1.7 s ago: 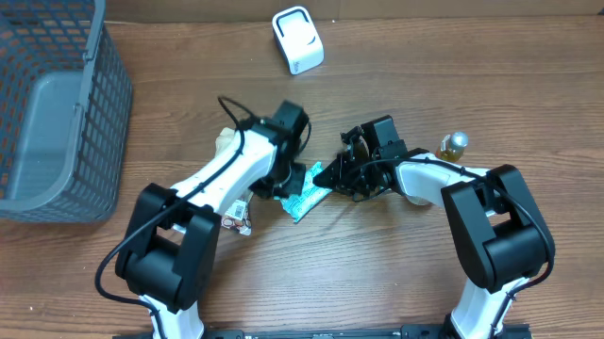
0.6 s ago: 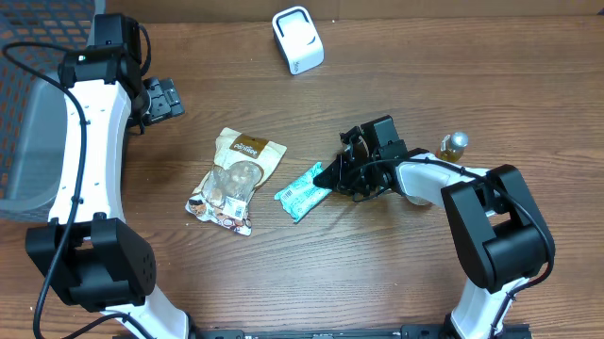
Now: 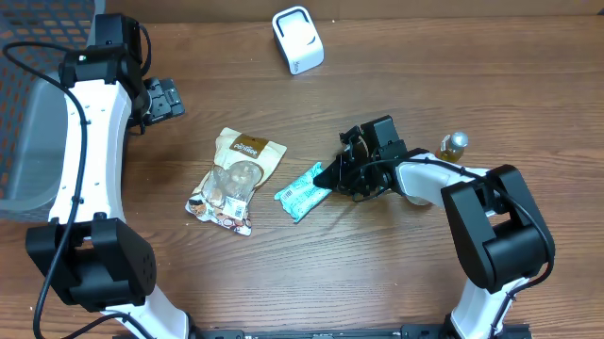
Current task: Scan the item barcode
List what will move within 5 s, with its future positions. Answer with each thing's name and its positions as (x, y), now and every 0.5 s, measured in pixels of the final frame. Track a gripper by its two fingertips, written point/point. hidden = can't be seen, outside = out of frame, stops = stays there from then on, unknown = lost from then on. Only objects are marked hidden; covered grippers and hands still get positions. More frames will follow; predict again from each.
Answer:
teal wrapped packet: (304, 192) (304, 192) (304, 192) (304, 192) (306, 192) (307, 192) (305, 196) (305, 200) (306, 203) (306, 208) (308, 210)

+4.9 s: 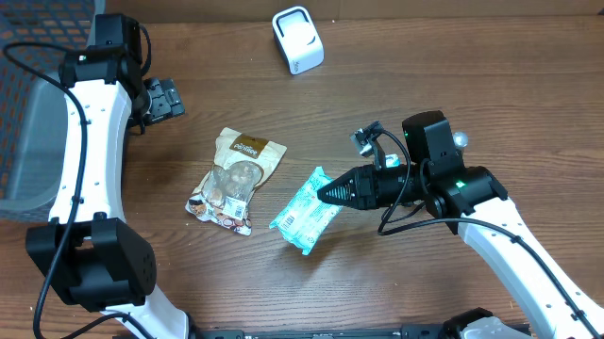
teal wrapped packet: (307, 211) (312, 209) (315, 207) (316, 207) (316, 207) (316, 207) (316, 207) (322, 176) (328, 76) (306, 35) (289, 14)
robot's right gripper: (322, 193)/(323, 193) (333, 191)/(333, 191) (334, 191)/(334, 191) (334, 191)/(335, 191) (334, 191)/(335, 191) (334, 191)/(335, 191) (334, 191)/(335, 191) (341, 167)/(341, 167) (345, 59)/(346, 59) (306, 27)/(307, 27) (295, 17)/(295, 16)

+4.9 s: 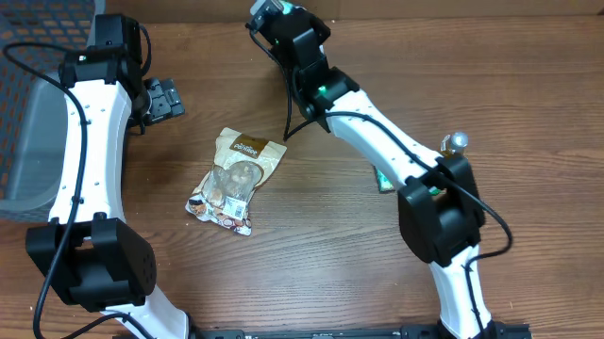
teal wrapped packet: (289, 13) (290, 17) (291, 22) (294, 28) hidden (335, 153) (344, 172) (356, 191) (360, 191) stops
robot's right gripper: (298, 20)/(298, 19) (302, 16)/(302, 16) (302, 27)/(302, 27) (292, 39)/(292, 39) (302, 38)/(303, 38) (339, 116)/(340, 116) (348, 158)/(349, 158) (358, 176)/(368, 174) (346, 161)/(374, 161) (300, 172)/(336, 175) (278, 168)/(319, 171)

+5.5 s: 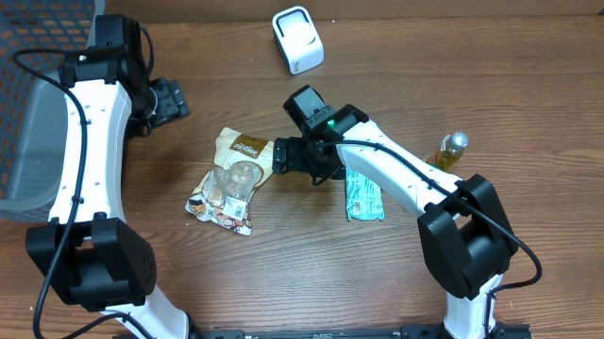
beige and brown snack pouch: (236, 181) (236, 181) (246, 192) (266, 214) (267, 215) (271, 218) (271, 218) (270, 218) (267, 218) (265, 218) (262, 218)
robot's left gripper: (147, 129)/(181, 114) (195, 160)/(195, 159) (226, 171)/(227, 171) (248, 174)/(250, 174) (230, 205)/(230, 205) (229, 222)/(230, 222) stops
robot's right gripper: (281, 169)/(322, 171) (281, 169)/(322, 171) (285, 167)/(326, 169) (289, 169)/(330, 170) (286, 181)/(323, 180) (278, 194)/(315, 191) (275, 199)/(311, 196) (272, 199)/(307, 196) (265, 201)/(294, 200) (264, 203)/(292, 202) (263, 204)/(288, 204)

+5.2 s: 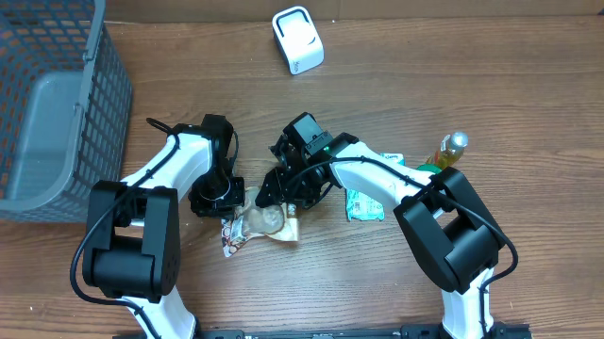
beige and brown snack pouch: (261, 218) (259, 219) (266, 213) (274, 217) (282, 223) (284, 228) (284, 231) (284, 231) (286, 220) (288, 201) (293, 103)
robot's left gripper: (230, 218)/(231, 218) (230, 218)/(230, 218) (211, 168)/(220, 166) (172, 167)/(220, 158) stops
robot's right gripper: (265, 203)/(278, 203) (271, 206)/(277, 206) (275, 203)/(275, 203) (290, 208)/(290, 208) (293, 211)/(293, 211) (296, 217)/(296, 217) (296, 215)/(296, 215) (296, 215)/(296, 215) (297, 215)/(297, 215) (301, 190)/(301, 190) (319, 110)/(319, 110)

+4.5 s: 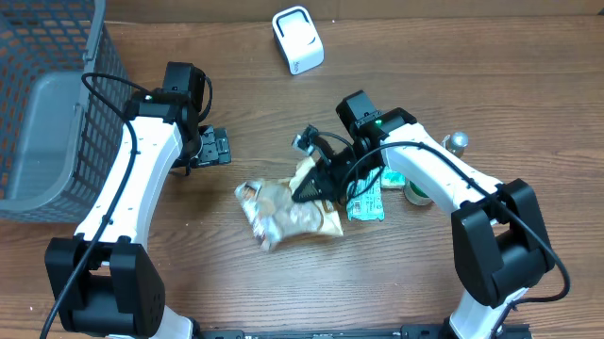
beige and brown snack pouch: (288, 207) (292, 109) (297, 11) (295, 11) (291, 18) (285, 26) (301, 56) (330, 103) (328, 135) (327, 140) (324, 142)
robot's right gripper: (299, 194)/(299, 194) (318, 117)/(318, 117) (322, 38)/(322, 38) (309, 16)/(309, 16) (306, 37)/(306, 37) (294, 51)/(294, 51) (296, 44)/(296, 44) (340, 111)/(340, 111) (335, 128)/(336, 128) (322, 134)/(359, 137) (340, 129)/(385, 130)

